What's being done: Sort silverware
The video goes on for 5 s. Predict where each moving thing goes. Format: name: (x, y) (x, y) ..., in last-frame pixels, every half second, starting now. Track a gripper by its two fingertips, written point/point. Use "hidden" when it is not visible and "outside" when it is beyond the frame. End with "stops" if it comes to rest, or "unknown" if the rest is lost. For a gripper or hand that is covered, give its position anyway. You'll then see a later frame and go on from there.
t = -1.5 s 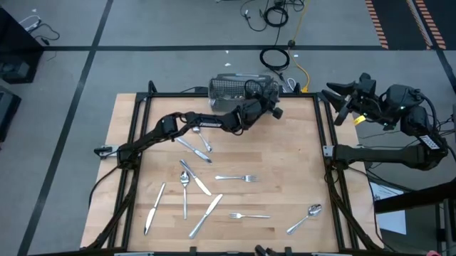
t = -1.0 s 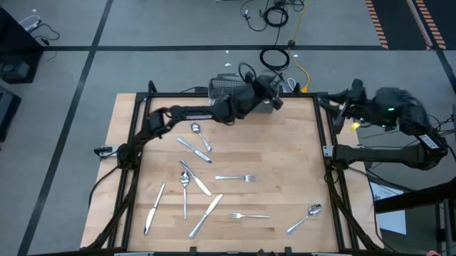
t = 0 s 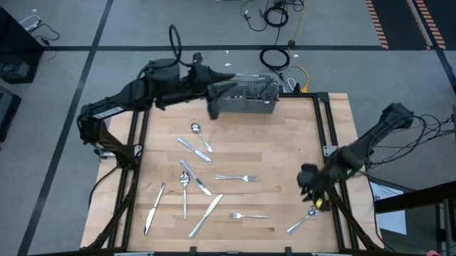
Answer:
silver spoon: (305, 219) (305, 219) (305, 219) (304, 215) (301, 209) (279, 171) (270, 114) hidden hidden hidden hidden
robot's left gripper: (234, 75)/(236, 82) (210, 81)/(211, 88) (207, 85)/(208, 93) (207, 88)/(208, 95) (204, 87)/(206, 94) (184, 79)/(185, 86) (179, 86)/(180, 93) (179, 86)/(180, 93) (178, 88)/(180, 95) (178, 88)/(180, 95) (177, 82)/(179, 89)
robot's right gripper: (302, 201)/(301, 196) (303, 226)/(301, 218) (304, 226)/(303, 214) (308, 217)/(308, 209) (304, 210)/(304, 210) (280, 174)/(280, 174) (283, 108)/(283, 108) (295, 81)/(295, 81) (288, 75)/(288, 75) (285, 83)/(285, 83) (282, 84)/(282, 84)

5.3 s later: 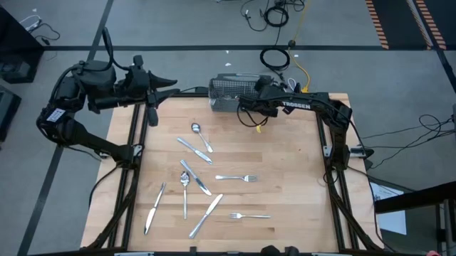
silver spoon: (201, 137) (201, 137) (201, 137) (201, 137) (201, 137) (202, 136) (206, 133) (210, 129) (216, 113) (233, 67) (258, 71)
robot's left gripper: (177, 82)/(179, 89) (176, 80)/(178, 87) (188, 101)/(189, 108) (202, 119)/(206, 121) (199, 132)/(206, 131) (199, 133)/(207, 131) (199, 130)/(207, 127) (202, 129)/(202, 129) (215, 113)/(215, 113) (236, 62)/(236, 62) (263, 66)/(263, 66)
robot's right gripper: (282, 89)/(281, 88) (282, 84)/(277, 77) (282, 70)/(284, 59) (312, 70)/(320, 59) (314, 71)/(322, 60) (312, 74)/(319, 63) (307, 83)/(312, 72) (306, 84)/(312, 72) (312, 85)/(316, 73) (327, 88)/(332, 76) (331, 87)/(336, 76)

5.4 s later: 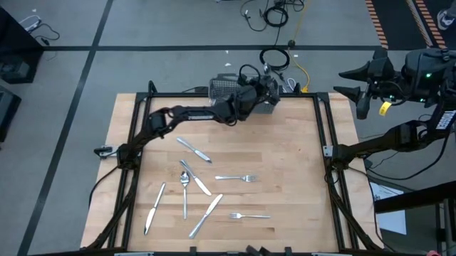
silver spoon: (267, 78) (270, 84) (272, 88) stops
robot's left gripper: (270, 73)/(270, 73) (270, 79)/(270, 79) (270, 86)/(271, 87) (271, 84)/(276, 89) (250, 68)/(255, 78) (204, 116)/(206, 124) (180, 129)/(185, 136) (178, 131)/(183, 136) (178, 136)/(178, 136) (178, 137)/(179, 137) (187, 141)/(187, 141)
robot's right gripper: (331, 87)/(336, 76) (331, 87)/(336, 76) (331, 89)/(335, 77) (330, 93)/(333, 81) (328, 95)/(331, 83) (280, 132)/(280, 122) (268, 140)/(270, 132) (267, 139)/(269, 131) (266, 139)/(268, 131) (261, 145)/(263, 137) (249, 151)/(251, 144)

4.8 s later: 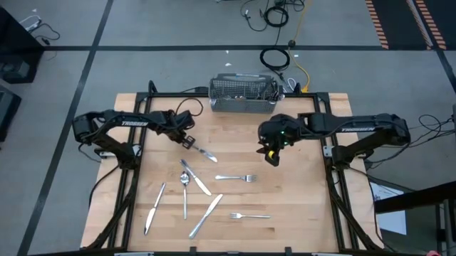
silver table knife: (199, 149) (207, 150) (207, 150) (207, 150) (208, 151) (208, 151) (210, 153) (211, 154) (219, 149) (224, 148) (222, 146)
robot's left gripper: (182, 139)/(182, 139) (189, 141)/(189, 141) (189, 141)/(189, 141) (191, 140)/(191, 140) (193, 140)/(193, 140) (194, 140)/(194, 140) (196, 138)/(196, 138) (200, 136)/(201, 137) (210, 131)/(210, 133) (214, 130)/(215, 133) (219, 136)/(219, 140)
robot's right gripper: (257, 151)/(258, 144) (237, 146)/(240, 140) (224, 159)/(230, 154) (222, 162)/(228, 157) (221, 162)/(228, 159) (219, 168)/(224, 165) (223, 167)/(223, 167) (226, 169)/(226, 169) (239, 160)/(239, 160) (242, 150)/(242, 150) (240, 147)/(240, 147)

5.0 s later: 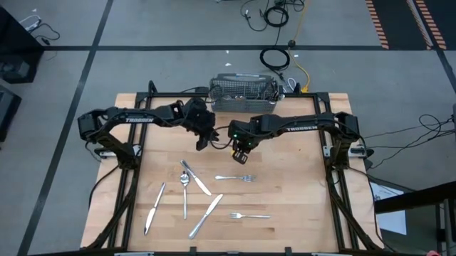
silver table knife: (222, 146) (222, 146) (222, 146) (223, 142) (236, 113) (248, 65) (254, 78) (257, 85) (259, 90) stops
robot's left gripper: (219, 136)/(219, 139) (224, 138)/(224, 147) (233, 142)/(232, 148) (232, 142)/(232, 142) (248, 109)/(248, 109) (253, 57)/(253, 57) (258, 70)/(259, 70) (260, 76)/(260, 76) (260, 78)/(266, 81) (256, 77)/(259, 87) (202, 136)/(201, 145)
robot's right gripper: (240, 147)/(240, 147) (240, 147)/(240, 147) (239, 147)/(239, 147) (242, 139)/(242, 139) (279, 96)/(279, 96) (292, 88)/(292, 88) (294, 89)/(294, 89) (295, 90)/(295, 90) (295, 90)/(295, 90) (296, 92)/(296, 92) (276, 121)/(277, 119)

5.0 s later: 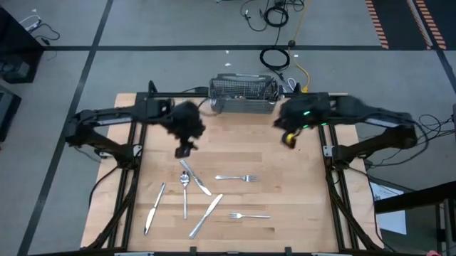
silver spoon: (185, 193) (185, 193) (185, 193) (185, 193) (186, 195) (176, 188) (202, 152) (224, 94) (254, 71) (265, 77) (269, 80)
robot's left gripper: (199, 138)/(198, 147) (185, 159)/(189, 166) (181, 159)/(187, 170) (183, 166)/(188, 177) (187, 173)/(188, 175) (192, 169)/(192, 169) (212, 132)/(212, 132) (225, 76)/(225, 76) (258, 54)/(259, 54) (269, 61)/(269, 61) (273, 68)/(273, 68)
robot's right gripper: (274, 125)/(274, 123) (261, 141)/(262, 137) (263, 141)/(264, 137) (263, 141)/(264, 137) (264, 143)/(265, 139) (264, 142)/(265, 138) (275, 124)/(276, 121) (289, 114)/(289, 114) (293, 113)/(293, 113) (300, 111)/(300, 111) (302, 109)/(302, 109)

